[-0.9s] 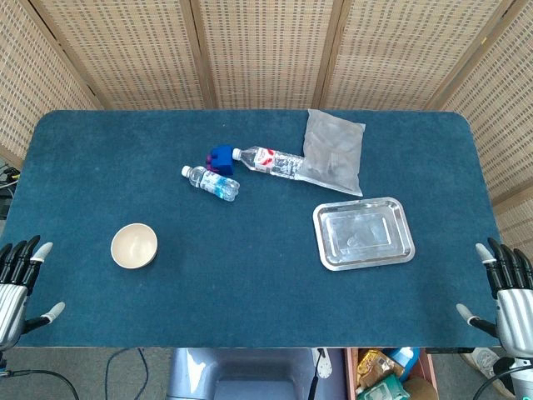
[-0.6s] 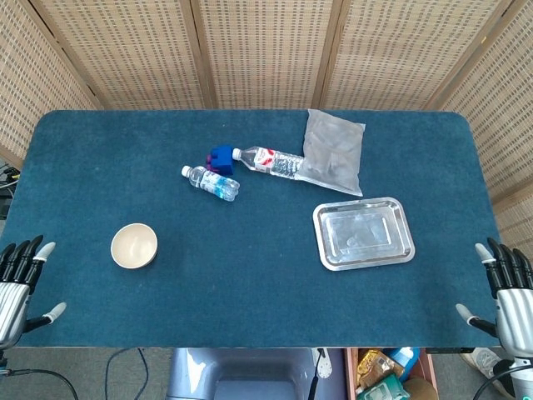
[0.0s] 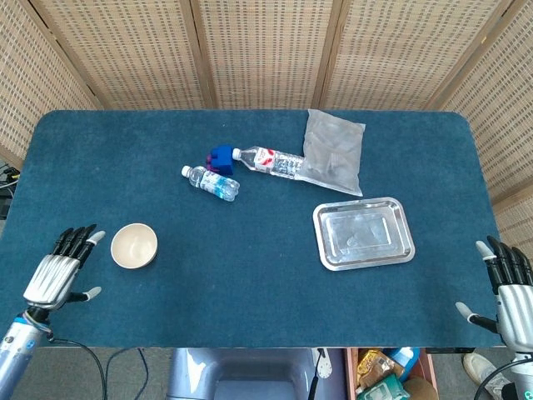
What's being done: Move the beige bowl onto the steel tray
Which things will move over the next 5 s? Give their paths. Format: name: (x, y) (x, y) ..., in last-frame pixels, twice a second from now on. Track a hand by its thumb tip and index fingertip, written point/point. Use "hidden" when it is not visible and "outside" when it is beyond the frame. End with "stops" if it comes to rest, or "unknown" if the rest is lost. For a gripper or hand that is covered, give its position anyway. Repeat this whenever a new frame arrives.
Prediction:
beige bowl: (134, 246) (134, 246) (137, 238) (194, 230) (266, 234) (273, 250) (273, 250) (273, 250) (273, 250) (270, 249) (284, 231)
left robot hand: (100, 288)/(104, 233) (129, 276)/(133, 247) (127, 260)/(129, 249) (179, 250)/(182, 241) (247, 252)/(260, 237) (254, 269)/(287, 226) (184, 228)/(192, 170) (91, 238)/(75, 176) (85, 239)/(67, 178) stops
right robot hand: (457, 303)/(477, 242) (457, 302)/(477, 240) (456, 302)/(476, 240) (459, 298)/(480, 237) (468, 293)/(492, 233) (471, 293)/(496, 233) (424, 291)/(421, 230) (345, 293)/(309, 251) (299, 288)/(270, 258) (288, 273)/(273, 257) (302, 251)/(292, 239)

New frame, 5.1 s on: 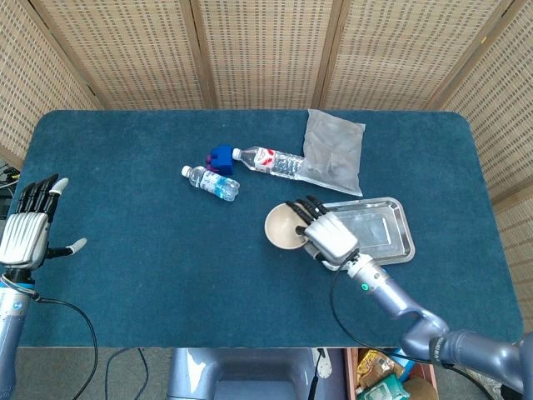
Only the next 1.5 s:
beige bowl: (288, 226) (366, 213) (371, 227) (381, 237)
left robot hand: (86, 240)/(67, 179) (93, 245)/(79, 184) (98, 247)/(86, 188) (92, 249)/(78, 188)
right robot hand: (306, 247)/(297, 234) (386, 236)/(374, 225) (390, 250)/(379, 236) (390, 262)/(387, 217)

